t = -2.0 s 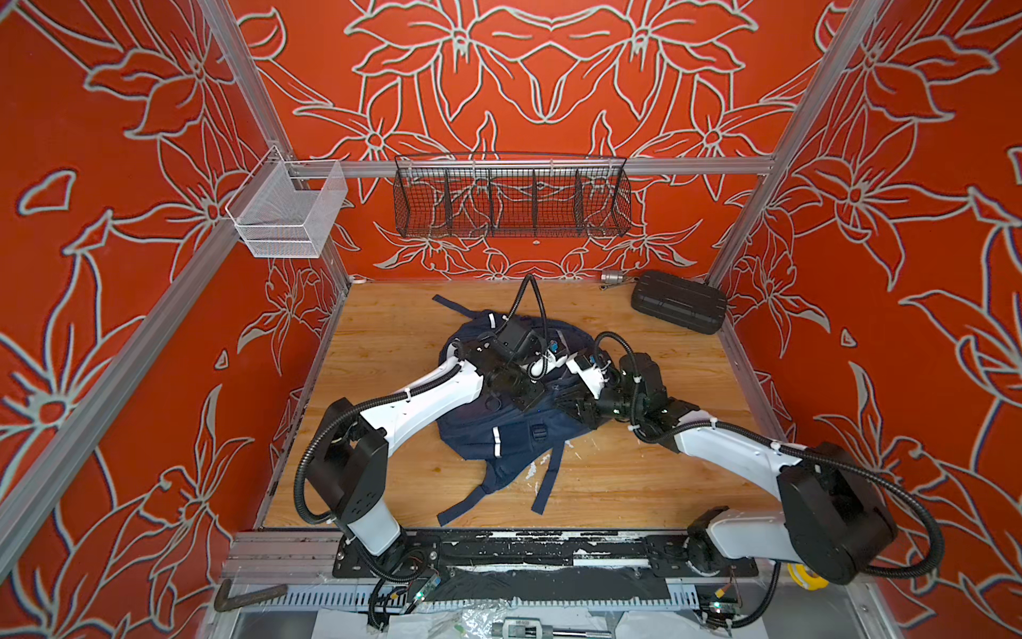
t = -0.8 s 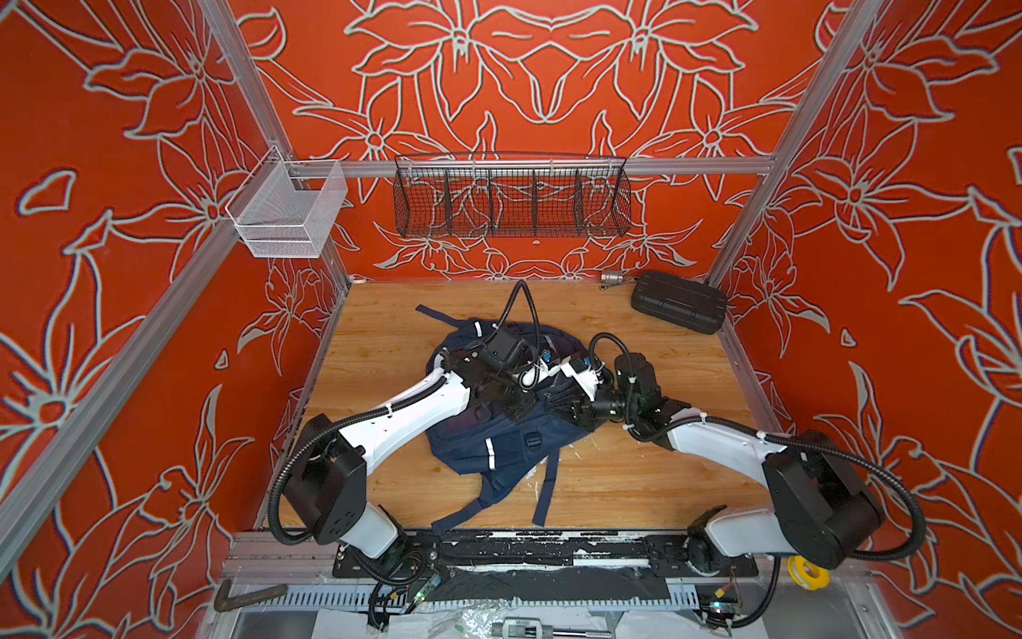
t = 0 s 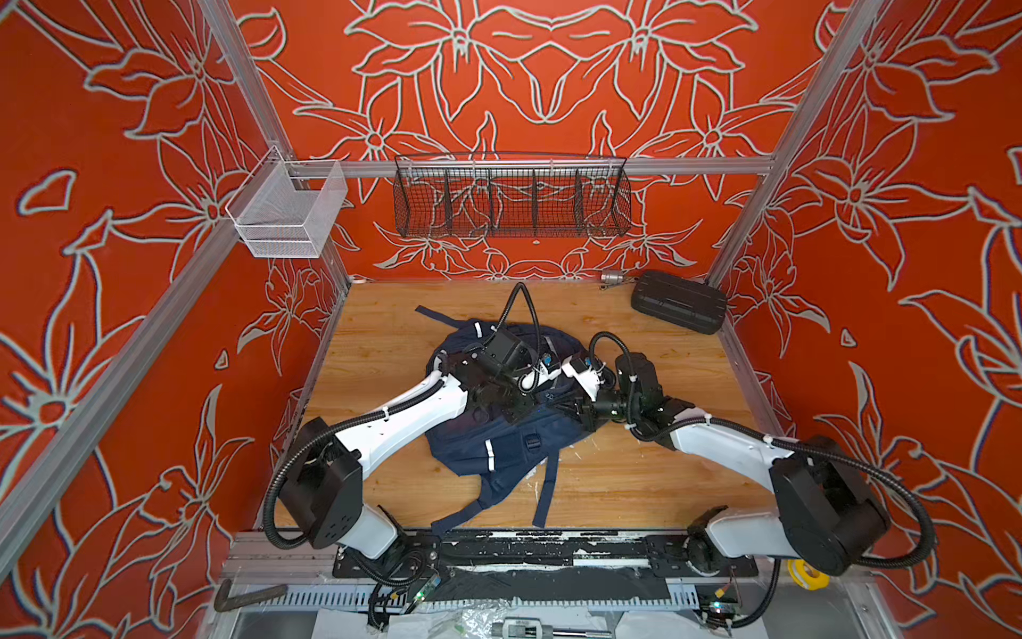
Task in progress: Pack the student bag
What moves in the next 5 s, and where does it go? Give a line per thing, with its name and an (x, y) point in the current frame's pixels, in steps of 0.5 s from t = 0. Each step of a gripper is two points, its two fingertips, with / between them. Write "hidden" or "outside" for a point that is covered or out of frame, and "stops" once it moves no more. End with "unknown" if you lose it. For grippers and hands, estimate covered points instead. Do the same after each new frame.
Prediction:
right gripper: (551, 403)/(554, 411) (554, 398)/(556, 406) (554, 397)/(557, 405) (555, 394)/(557, 403) (556, 389)/(557, 399) (557, 388)/(557, 398) (561, 389)/(562, 398) (573, 389)/(574, 398) (576, 384)/(579, 393) (580, 379)/(583, 387) (586, 380)/(590, 388)

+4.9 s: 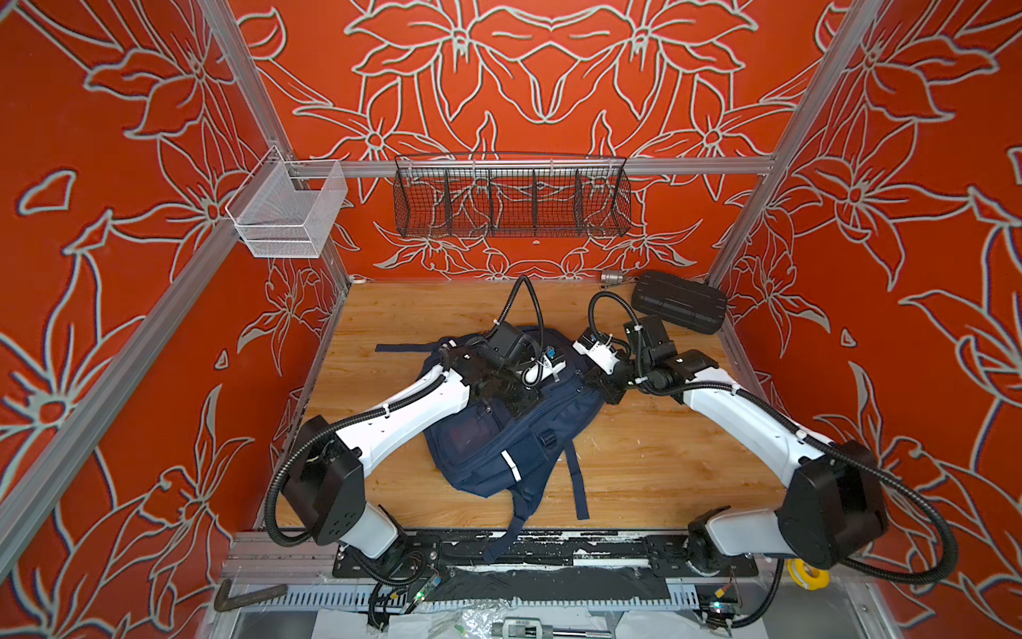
navy blue backpack: (508, 409) (515, 400) (522, 385) (524, 380) (524, 380) (524, 380) (526, 380) (529, 378) (537, 371) stops
left gripper: (525, 412)/(533, 404) (529, 408)/(537, 399) (521, 397)/(531, 386) (534, 389)/(540, 374) (552, 411)/(560, 395) (554, 410)/(561, 396) (536, 407)/(546, 394) (508, 397)/(522, 384) (492, 366)/(502, 358) (506, 382)/(516, 370) (522, 389)/(531, 378)
right gripper: (583, 375)/(586, 383) (592, 387)/(595, 395) (595, 391)/(598, 401) (596, 394)/(599, 403) (596, 395)/(599, 404) (596, 394)/(600, 404) (599, 386)/(604, 396) (597, 369)/(603, 379) (586, 385)/(591, 395) (581, 391)/(586, 401) (581, 391)/(586, 401)

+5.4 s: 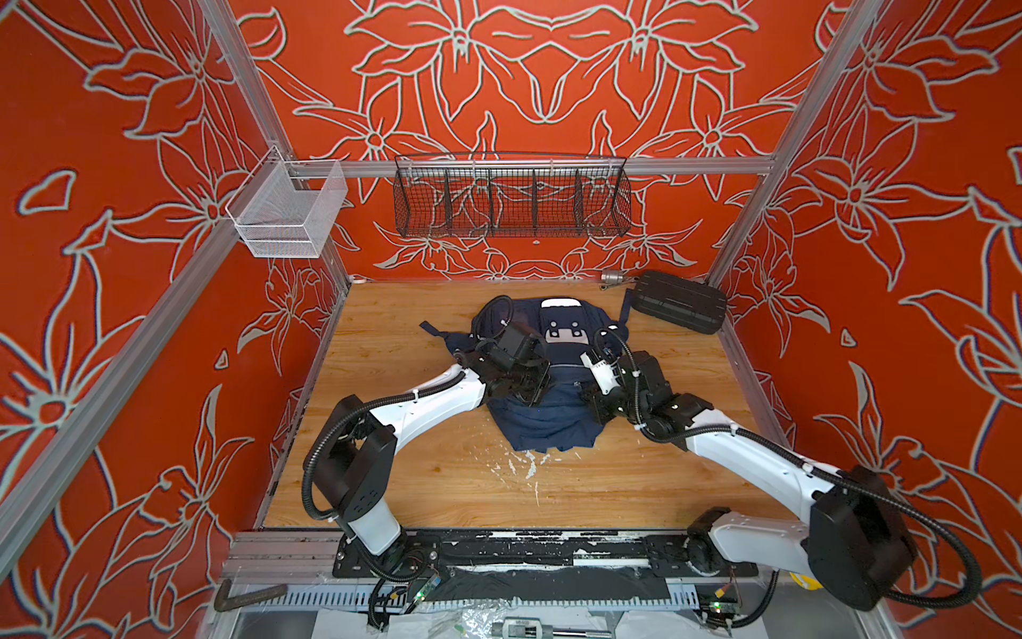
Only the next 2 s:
left gripper: (535, 395)/(543, 383) (522, 395)/(533, 383) (509, 395)/(522, 383) (476, 358)/(484, 347) (423, 411)/(431, 403)
right gripper: (581, 391)/(586, 401) (587, 383)/(592, 393) (592, 375)/(597, 385) (632, 361)/(636, 380) (642, 382)/(642, 396)

